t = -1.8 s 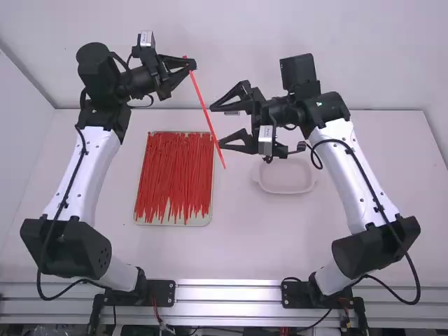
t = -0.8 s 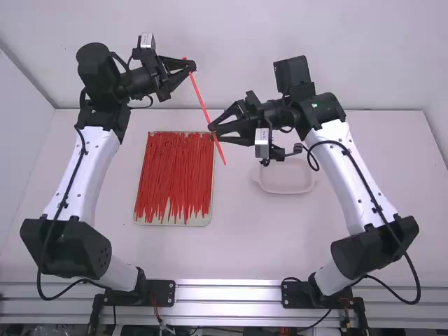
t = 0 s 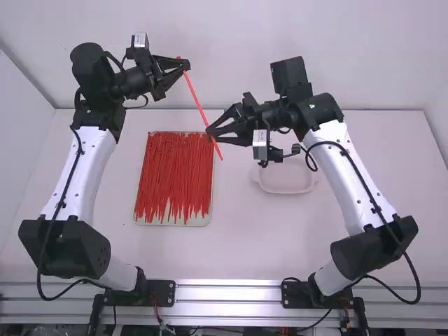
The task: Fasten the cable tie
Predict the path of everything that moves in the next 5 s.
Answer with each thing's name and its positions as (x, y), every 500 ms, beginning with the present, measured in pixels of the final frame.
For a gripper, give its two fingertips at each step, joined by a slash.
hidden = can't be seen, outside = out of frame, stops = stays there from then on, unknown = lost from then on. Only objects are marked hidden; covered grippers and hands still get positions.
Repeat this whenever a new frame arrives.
red cable tie: (200, 108) (200, 107) (201, 105) (209, 98) (216, 97) (223, 95) (226, 105) (228, 115) (230, 116) (232, 116) (231, 111)
robot's left gripper: (189, 63)/(189, 63) (189, 63)/(189, 63) (193, 67)/(193, 67) (207, 68)/(207, 68) (228, 78)/(228, 78) (227, 77)/(227, 77) (227, 79)/(227, 79) (229, 93)/(229, 93) (239, 98)/(239, 98) (238, 95)/(238, 95) (239, 91)/(239, 91)
robot's right gripper: (209, 138)/(208, 133) (208, 135)/(208, 135) (210, 135)/(210, 135) (221, 122)/(221, 122) (227, 114)/(227, 114) (234, 88)/(234, 88) (231, 120)/(231, 120) (228, 131)/(228, 131) (230, 132)/(230, 132) (229, 128)/(229, 128) (227, 122)/(227, 122)

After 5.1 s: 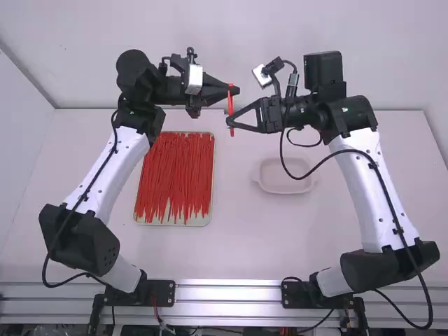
robot's left gripper: (239, 91)/(239, 91) (239, 92)/(239, 92) (238, 91)/(238, 91) (238, 91)/(238, 91) (238, 90)/(238, 90) (232, 86)/(232, 86) (235, 87)/(235, 87) (235, 84)/(235, 84) (236, 86)/(236, 86) stops

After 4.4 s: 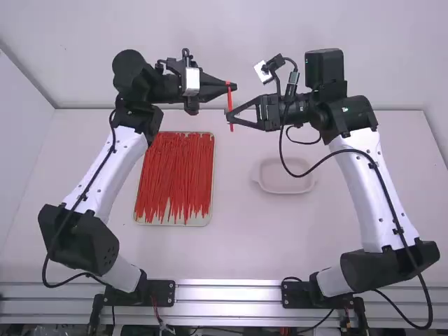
red cable tie: (230, 106) (231, 107) (231, 108) (231, 109) (231, 109) (232, 107) (233, 106) (233, 112) (235, 119) (238, 121) (240, 120)
robot's left gripper: (237, 87)/(237, 87) (237, 88)/(237, 88) (240, 92)/(240, 92) (240, 96)/(240, 96) (240, 100)/(240, 100) (240, 98)/(240, 98) (242, 102)/(242, 102) (242, 107)/(242, 107) (246, 115)/(246, 115) (246, 115)/(246, 115) (250, 115)/(250, 115)
robot's right gripper: (228, 117)/(228, 117) (228, 117)/(228, 117) (228, 117)/(228, 117) (227, 112)/(227, 112) (228, 105)/(228, 105) (228, 103)/(228, 103) (230, 101)/(230, 101) (237, 103)/(238, 104) (245, 98)/(247, 99) (240, 96)/(241, 98) (240, 97)/(240, 97)

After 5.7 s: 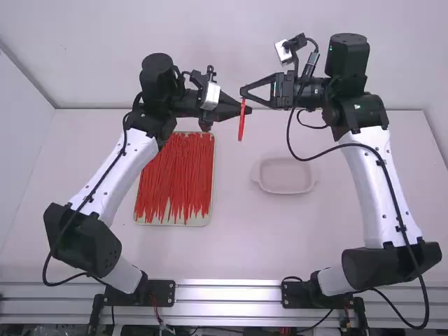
red cable tie: (242, 117) (244, 116) (242, 113) (234, 100) (225, 87) (237, 85) (248, 82) (259, 79) (278, 100) (292, 120) (292, 135)
robot's left gripper: (252, 112)/(252, 112) (252, 121)/(252, 121) (251, 139)/(251, 139) (251, 139)/(251, 139) (235, 119)/(235, 119) (243, 112)/(243, 112) (253, 119)/(253, 119) (249, 95)/(246, 124) (219, 107)/(223, 115) (205, 133)/(216, 133) (202, 138)/(215, 139)
robot's right gripper: (240, 91)/(240, 91) (240, 85)/(240, 85) (247, 79)/(247, 79) (253, 73)/(253, 73) (262, 88)/(263, 89) (237, 102)/(239, 100) (239, 99)/(239, 99) (249, 97)/(249, 97) (281, 104)/(281, 104) (289, 133)/(289, 133) (290, 156)/(290, 156)

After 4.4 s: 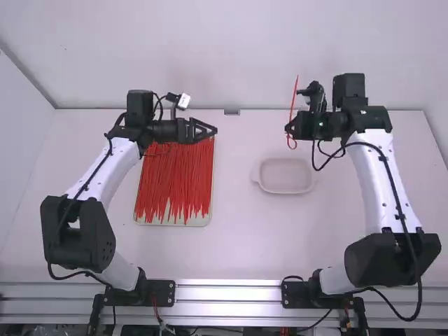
red cable tie: (293, 118) (292, 132) (292, 147) (291, 161) (288, 162) (283, 166) stops
robot's left gripper: (207, 130)/(217, 130) (202, 138)/(215, 139) (201, 138)/(215, 139) (200, 138)/(215, 139) (200, 139)/(214, 140) (200, 141)/(214, 141) (194, 145)/(211, 145) (182, 137)/(198, 141) (169, 137)/(183, 142) (151, 157)/(157, 158) (146, 182)/(146, 182)
robot's right gripper: (286, 127)/(286, 127) (290, 154)/(290, 154) (284, 158)/(284, 158) (287, 164)/(287, 164) (283, 168)/(283, 168) (270, 170)/(296, 172) (273, 169)/(302, 171) (294, 165)/(319, 166) (310, 166)/(327, 166) (318, 170)/(324, 170) (318, 188)/(318, 188)

